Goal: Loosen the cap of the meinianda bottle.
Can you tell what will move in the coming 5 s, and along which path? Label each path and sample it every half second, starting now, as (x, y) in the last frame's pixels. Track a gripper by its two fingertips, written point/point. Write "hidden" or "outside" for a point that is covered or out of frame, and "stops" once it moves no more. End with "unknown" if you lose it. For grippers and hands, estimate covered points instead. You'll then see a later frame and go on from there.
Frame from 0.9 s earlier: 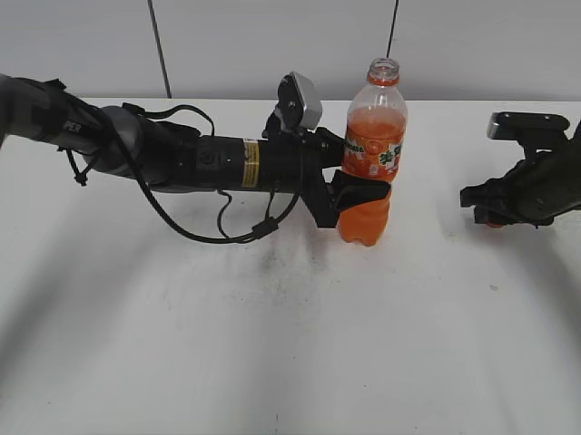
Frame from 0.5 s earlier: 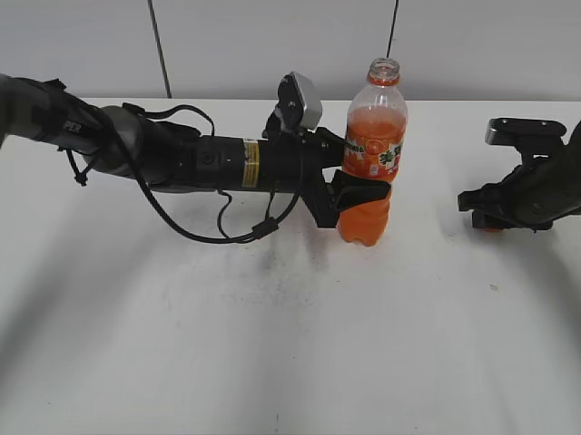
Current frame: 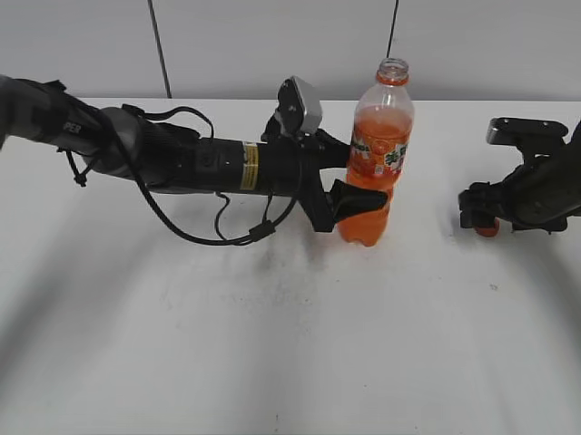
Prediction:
robot's left gripper: (370, 163)/(383, 192) (330, 184)/(335, 218) (237, 60)/(257, 94) (83, 46)/(121, 73) (16, 84)/(62, 103) outside outside outside stops
robot's right gripper: (466, 225)/(510, 225) (478, 185)/(524, 186) (510, 104)/(560, 92) (534, 33)/outside outside outside outside outside outside stops

